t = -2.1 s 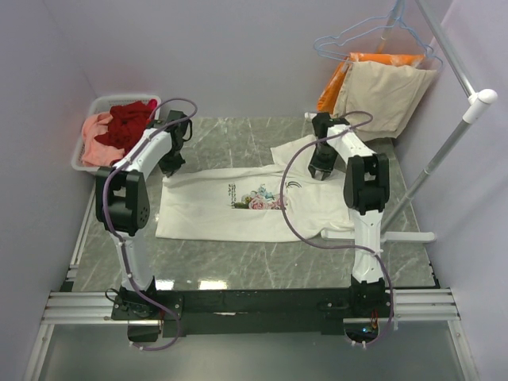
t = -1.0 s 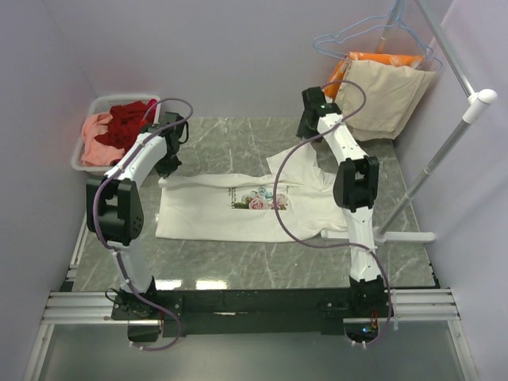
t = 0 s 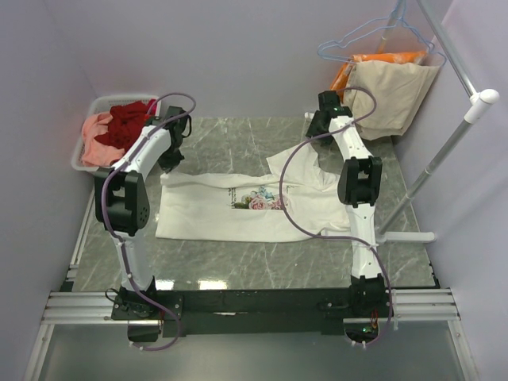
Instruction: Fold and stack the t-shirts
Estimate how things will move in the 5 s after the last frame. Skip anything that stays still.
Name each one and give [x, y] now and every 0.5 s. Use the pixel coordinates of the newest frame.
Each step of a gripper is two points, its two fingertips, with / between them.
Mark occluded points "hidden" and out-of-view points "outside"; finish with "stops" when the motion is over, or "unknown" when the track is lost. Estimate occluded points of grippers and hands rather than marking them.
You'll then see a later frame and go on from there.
white t-shirt with floral print: [261, 202] [261, 202] [261, 202] [261, 202] [261, 202] [260, 201] [258, 190] [260, 188] [258, 198] [260, 206] [260, 207]
robot's left gripper: [168, 171]/[168, 171] [168, 169]/[168, 169] [165, 169]/[165, 169] [165, 169]/[165, 169] [164, 170]/[164, 170] [163, 170]/[163, 170] [164, 144]/[164, 144] [171, 142]/[171, 142] [165, 164]/[165, 164] [162, 177]/[162, 177] [161, 190]/[161, 190]
robot's right gripper: [310, 140]/[320, 145] [306, 148]/[318, 152] [308, 149]/[315, 152] [306, 150]/[312, 151] [308, 150]/[308, 150] [309, 151]/[309, 151] [324, 121]/[324, 121] [331, 118]/[331, 118] [335, 150]/[335, 150] [342, 178]/[342, 178] [344, 194]/[344, 194]

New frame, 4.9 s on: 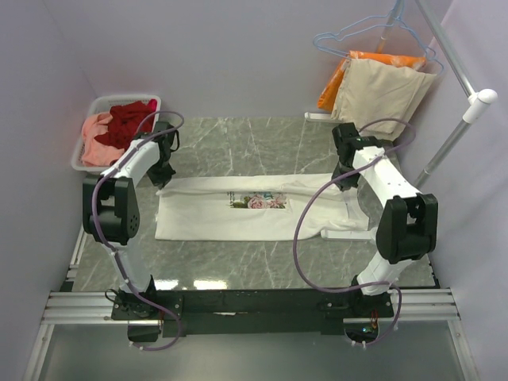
white t-shirt with floral print: [260, 207] [260, 209] [260, 209] [260, 208] [259, 203] [258, 199] [255, 186] stops
robot's left gripper: [161, 187]/[161, 187] [160, 198]/[162, 197] [152, 203]/[165, 197] [158, 190]/[168, 184] [177, 193]/[187, 190] [177, 187]/[188, 183] [178, 172]/[188, 168] [169, 174]/[180, 169] [166, 161]/[179, 155] stops
robot's right gripper: [344, 189]/[344, 189] [346, 203]/[346, 203] [347, 206]/[351, 207] [339, 187]/[342, 189] [328, 198]/[330, 199] [322, 187]/[324, 187] [318, 171]/[319, 171] [323, 170]/[325, 171] [306, 151]/[311, 153] [290, 157]/[299, 159] [285, 163]/[291, 164]

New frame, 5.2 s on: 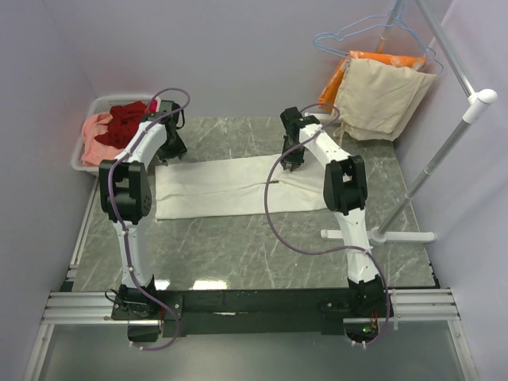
robot's left gripper: [168, 165]/[179, 159] [168, 168]/[179, 163] [167, 171]/[178, 165] [167, 173]/[178, 168] [168, 175]/[179, 170] [169, 175]/[180, 170] [170, 176]/[181, 171] [172, 180]/[183, 176] stops
robot's right gripper: [285, 169]/[290, 170] [291, 171]/[291, 171] [291, 171]/[291, 171] [289, 192]/[289, 192] [287, 204]/[292, 204] [311, 158]/[315, 159] [314, 182]/[317, 183] [315, 181]/[318, 182] [313, 187]/[317, 188] [311, 198]/[314, 199] [312, 220]/[315, 220]

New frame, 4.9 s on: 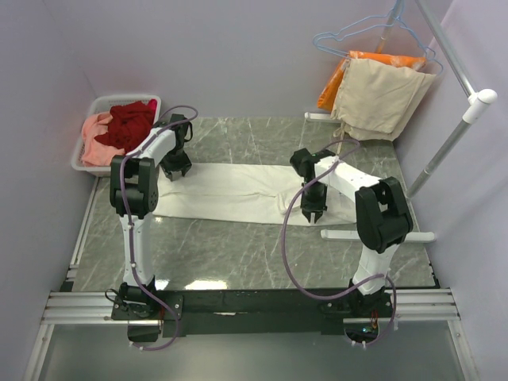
white t-shirt with floral print: [256, 194] [256, 194] [256, 194] [256, 194] [256, 194] [256, 194] [256, 194] [256, 194] [252, 193] [248, 197] [245, 198]
robot's left gripper: [172, 180]/[183, 175] [172, 180]/[183, 175] [172, 180]/[183, 176] [172, 180]/[183, 176] [172, 180]/[183, 175] [172, 179]/[183, 175] [175, 185]/[191, 180] [173, 187]/[191, 182] [169, 200]/[187, 196] [172, 219]/[192, 218] [187, 210]/[208, 209]
robot's right gripper: [312, 221]/[315, 221] [310, 190]/[315, 191] [313, 196]/[317, 196] [320, 207]/[322, 208] [318, 222]/[321, 223] [318, 198]/[320, 198] [312, 188]/[317, 190] [312, 192]/[320, 193] [312, 186]/[319, 188] [304, 173]/[312, 175] [299, 153]/[306, 156]

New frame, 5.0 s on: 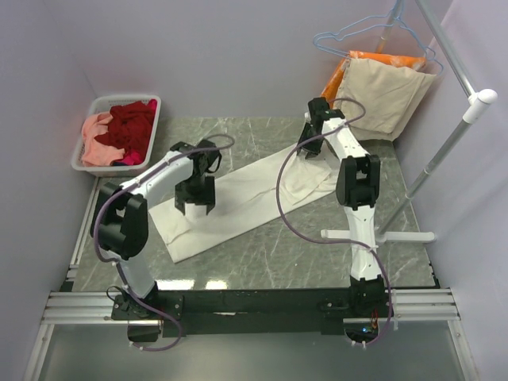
white t-shirt with floral print: [245, 198] [249, 198] [250, 198] [252, 198] [254, 198] [255, 198] [252, 193] [229, 185] [219, 185] [215, 187] [216, 190]
robot's left gripper: [186, 214]/[206, 213] [226, 168]/[243, 169] [259, 167]/[275, 172] [267, 170]/[281, 178] [278, 173]/[291, 182] [275, 172]/[289, 182] [267, 164]/[284, 171] [214, 149]/[233, 146] [210, 142]/[231, 140] [176, 135]/[196, 128] [175, 150]/[194, 143]
robot's right gripper: [298, 155]/[305, 158] [319, 120]/[327, 124] [327, 157]/[335, 160] [335, 161]/[343, 165] [335, 166]/[342, 170] [334, 166]/[341, 170] [333, 171]/[339, 174] [327, 178]/[333, 181] [284, 176]/[290, 176] [236, 207]/[242, 205] [215, 226]/[221, 221]

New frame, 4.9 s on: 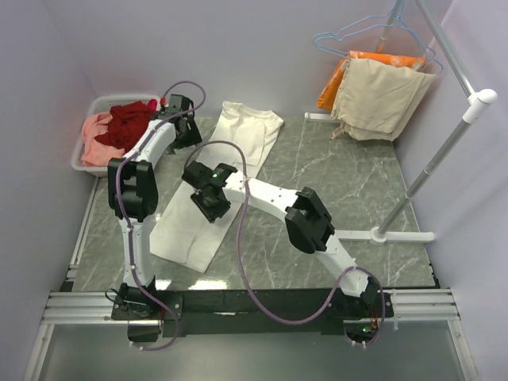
white t-shirt with floral print: [214, 187] [220, 197] [231, 206] [240, 215] stops
robot's left gripper: [176, 153]/[196, 146] [175, 148]/[195, 141] [175, 146]/[194, 139] [191, 151]/[211, 146] [212, 143]/[231, 140] [217, 145]/[235, 141] [214, 143]/[232, 138] [211, 143]/[229, 137] [206, 142]/[224, 136] [203, 141]/[220, 135] [200, 133]/[217, 126]
robot's right gripper: [213, 222]/[219, 217] [235, 244]/[240, 239] [265, 260]/[270, 256] [281, 187]/[289, 188] [266, 163]/[266, 163] [261, 150]/[261, 150] [270, 143]/[270, 143] [262, 137]/[267, 139] [262, 142]/[266, 144] [265, 142]/[265, 142] [270, 144]/[270, 144]

